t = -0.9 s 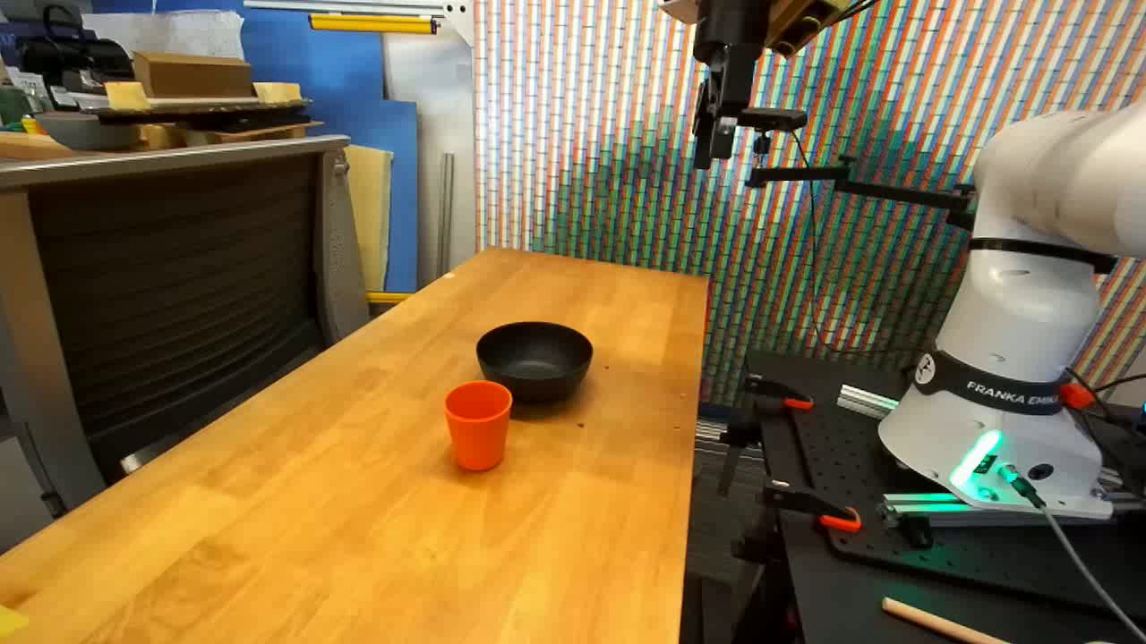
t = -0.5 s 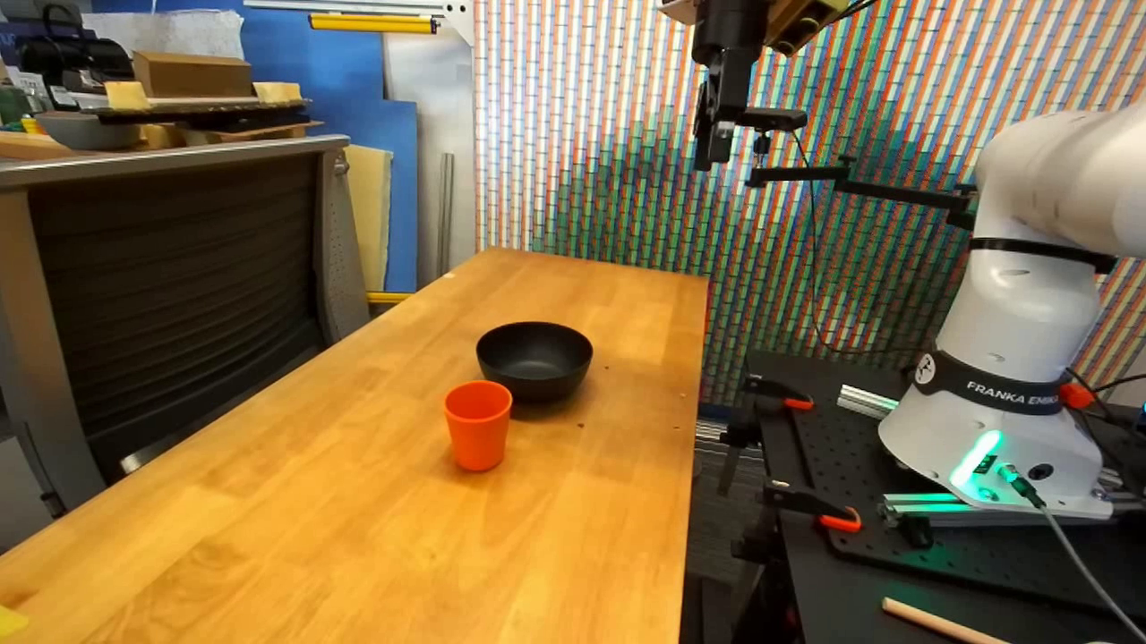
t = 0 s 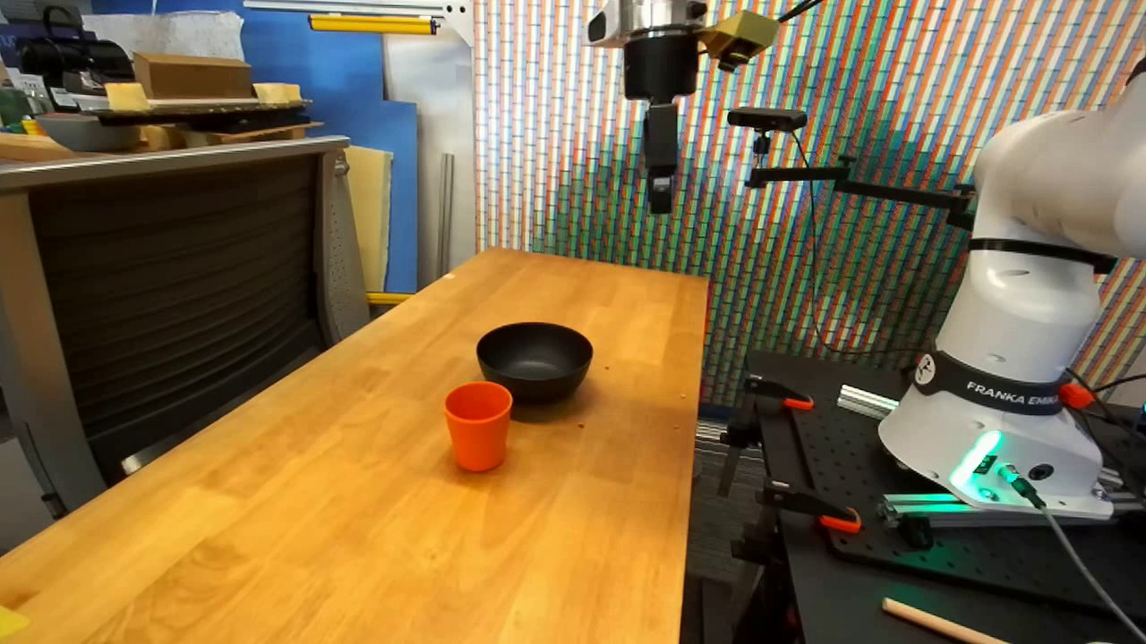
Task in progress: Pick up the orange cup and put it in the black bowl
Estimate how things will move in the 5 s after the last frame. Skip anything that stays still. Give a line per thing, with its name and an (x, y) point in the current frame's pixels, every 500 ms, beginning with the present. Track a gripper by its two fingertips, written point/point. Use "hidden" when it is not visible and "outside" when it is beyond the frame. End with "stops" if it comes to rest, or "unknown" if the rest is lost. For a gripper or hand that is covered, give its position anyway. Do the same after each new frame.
orange cup: (478, 426) (478, 426) (478, 426) (478, 426) (478, 426) (478, 426) (476, 427) (485, 401) (507, 343) (528, 292) (530, 326)
gripper: (654, 202)/(658, 215) (573, 265)/(567, 299) (519, 300)/(508, 340) (506, 332)/(494, 375) (504, 354)/(491, 398) (496, 370)/(485, 402) (490, 393)/(488, 400) (490, 389)/(488, 392) (494, 288)/(493, 290) (551, 272)/(549, 274) (566, 315)/(564, 317)

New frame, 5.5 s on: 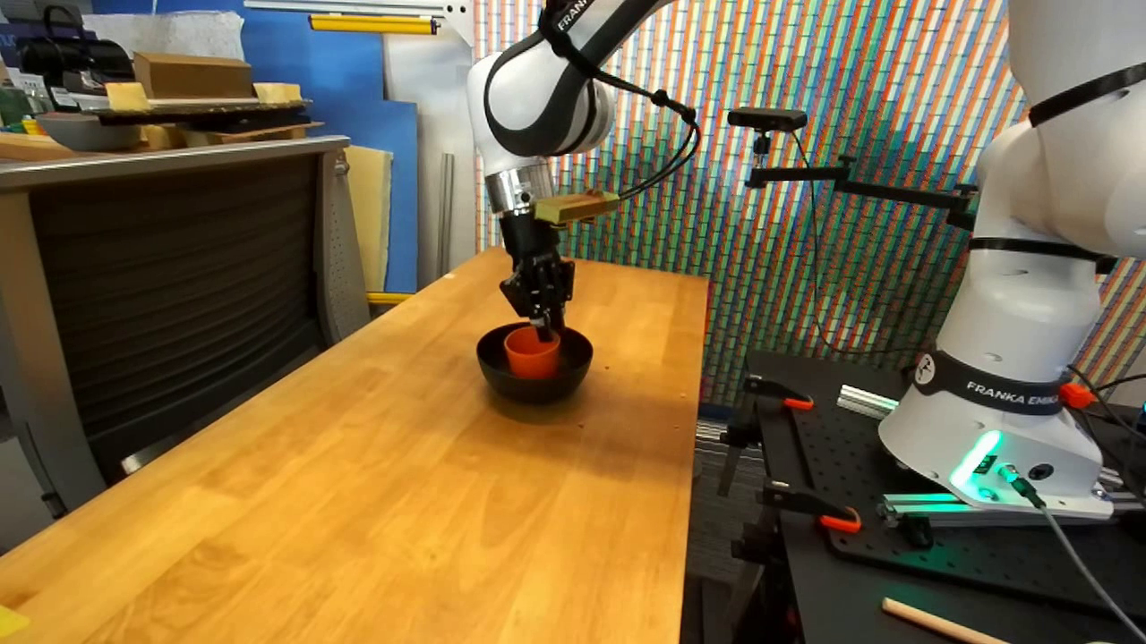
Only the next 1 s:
gripper: (560, 335)/(549, 341) (561, 303)/(529, 316) (559, 219)/(536, 241)

